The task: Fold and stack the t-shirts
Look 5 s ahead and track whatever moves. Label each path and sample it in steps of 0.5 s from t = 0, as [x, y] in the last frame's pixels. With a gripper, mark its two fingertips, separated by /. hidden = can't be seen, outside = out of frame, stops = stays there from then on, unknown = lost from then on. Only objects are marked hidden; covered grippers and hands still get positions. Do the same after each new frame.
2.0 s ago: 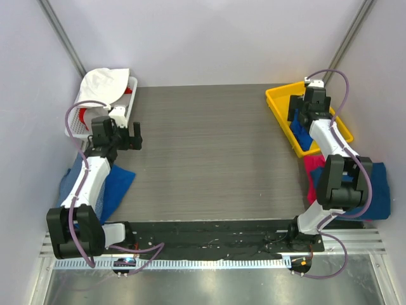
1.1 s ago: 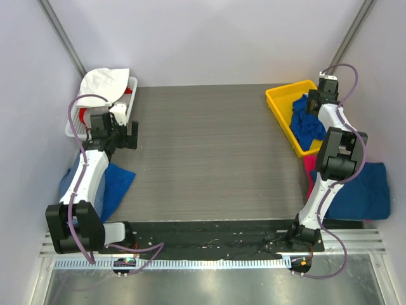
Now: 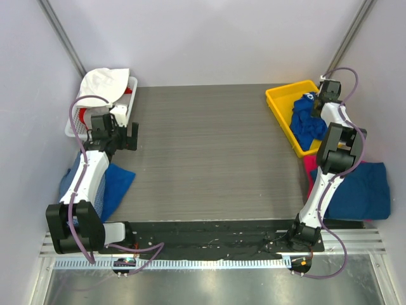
blue panda print t-shirt: [308, 122] [313, 118] [301, 106] [290, 94] [255, 125] [238, 143] [234, 153] [231, 157] [227, 158] stops
robot's left gripper: [113, 138]/[135, 141] [122, 139]/[143, 140] [133, 132]/[153, 135] [135, 134]/[155, 138] [140, 133]/[160, 139] [139, 133]/[159, 139] [131, 136]/[152, 141] [104, 132]/[127, 127] [98, 128]/[120, 122] [109, 128]/[131, 124] [152, 147]/[168, 151]
robot's right gripper: [317, 116]/[317, 116] [322, 74]/[322, 74] [305, 44]/[305, 44] [293, 25]/[293, 25] [244, 63]/[244, 63] [211, 98]/[211, 98] [183, 119]/[183, 119] [166, 138]/[166, 138] [154, 145]/[156, 142] [163, 147]/[170, 134] [222, 125]/[235, 115]

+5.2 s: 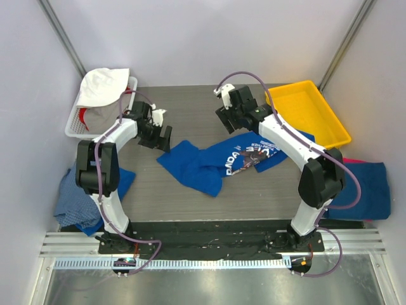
blue panda print t-shirt: [227, 159] [227, 159] [227, 159] [227, 159] [227, 159] [227, 159] [221, 158] [204, 151] [198, 152] [194, 154] [194, 154]
robot's left gripper: [154, 147]/[170, 151] [160, 146]/[174, 151] [158, 152]/[170, 157] [158, 154]/[168, 159] [160, 158]/[168, 162] [164, 162]/[164, 162] [154, 157]/[154, 157] [136, 132]/[136, 132] [127, 138]/[127, 138] stops
robot's right gripper: [228, 126]/[241, 116] [234, 131]/[246, 121] [237, 130]/[250, 121] [243, 129]/[256, 120] [244, 128]/[257, 119] [247, 130]/[260, 121] [260, 127]/[273, 119] [263, 126]/[276, 119] [274, 129]/[288, 122] [267, 129]/[280, 122] [262, 138]/[274, 131]

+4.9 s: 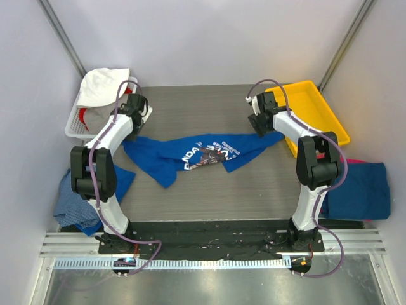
blue panda print t-shirt: [194, 154] [195, 153] [195, 153] [195, 155] [196, 156] [197, 158] [198, 159] [198, 159] [198, 159] [198, 159] [204, 153]
robot's left gripper: [124, 139]/[124, 139] [125, 139]/[125, 139] [126, 139]/[126, 139] [127, 140]/[127, 140] [132, 139]/[133, 139] [135, 139]/[135, 139] [136, 141]/[136, 142] [136, 143]/[136, 144] [136, 144]/[136, 144] [135, 144]/[136, 145] [141, 132]/[141, 132]
robot's right gripper: [262, 134]/[274, 128] [268, 140]/[280, 134] [268, 139]/[272, 137] [272, 151]/[272, 151] [273, 158]/[276, 156] [276, 159]/[280, 157] [275, 156]/[282, 152] [279, 155]/[286, 152] [280, 155]/[284, 153] [282, 156]/[282, 156] [286, 130]/[286, 130]

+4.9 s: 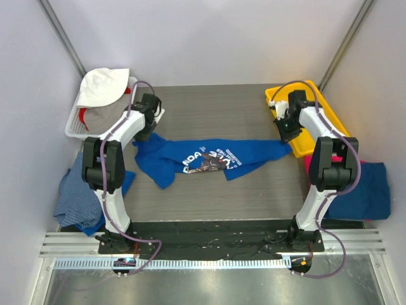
blue panda print t-shirt: [202, 157] [210, 139] [206, 119] [205, 110] [204, 135] [203, 150] stops
robot's left gripper: [138, 140]/[139, 140] [142, 111]/[143, 111] [130, 90]/[131, 91] [123, 74]/[123, 74] [141, 110]/[141, 110] [148, 124]/[148, 124] [148, 126]/[149, 126] [147, 141]/[147, 141] stops
robot's right gripper: [284, 143]/[284, 143] [289, 114]/[289, 114] [292, 91]/[292, 91] [292, 87]/[292, 87] [275, 148]/[275, 148] [263, 194]/[266, 188] [260, 175]/[265, 169] [254, 145]/[261, 140] [252, 140]/[259, 136] [247, 140]/[255, 137] [246, 141]/[252, 138]

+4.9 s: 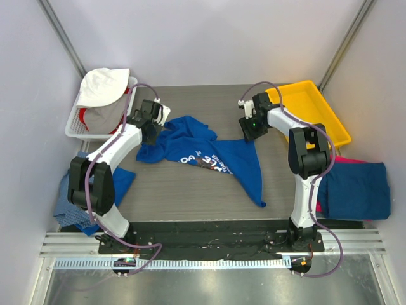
blue panda print t-shirt: [204, 152] [205, 151] [219, 133] [226, 118] [219, 108] [206, 90] [208, 75] [213, 64] [208, 69] [208, 81] [204, 63]
robot's left gripper: [148, 141]/[148, 141] [148, 140]/[148, 140] [148, 106]/[148, 106] [137, 76]/[137, 76] [129, 65]/[129, 65] [119, 20]/[120, 20] outside outside outside outside outside
robot's right gripper: [246, 142]/[253, 138] [249, 140]/[249, 140] [259, 122]/[259, 122] [281, 78]/[281, 78] [289, 75]/[289, 75] [293, 55]/[293, 55] [292, 38]/[292, 38] [306, 8]/[306, 8] [320, 24]/[320, 24] [305, 38]/[305, 38] [299, 17]/[299, 17]

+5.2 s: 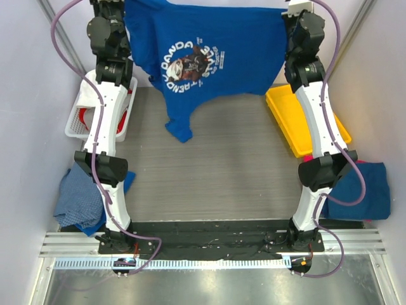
blue panda print t-shirt: [202, 56] [202, 62] [209, 102] [216, 83] [212, 52] [214, 53] [213, 44] [209, 43] [210, 53] [205, 41] [208, 70]
robot's left gripper: outside outside [122, 87]/[122, 87] [116, 16]/[117, 16] outside outside outside outside outside outside [110, 31]/[111, 31]
robot's right gripper: [304, 11]/[304, 11] [322, 14]/[322, 14] [293, 89]/[293, 89] [303, 34]/[303, 34] [327, 1]/[327, 1] outside outside outside outside outside [296, 30]/[296, 30]

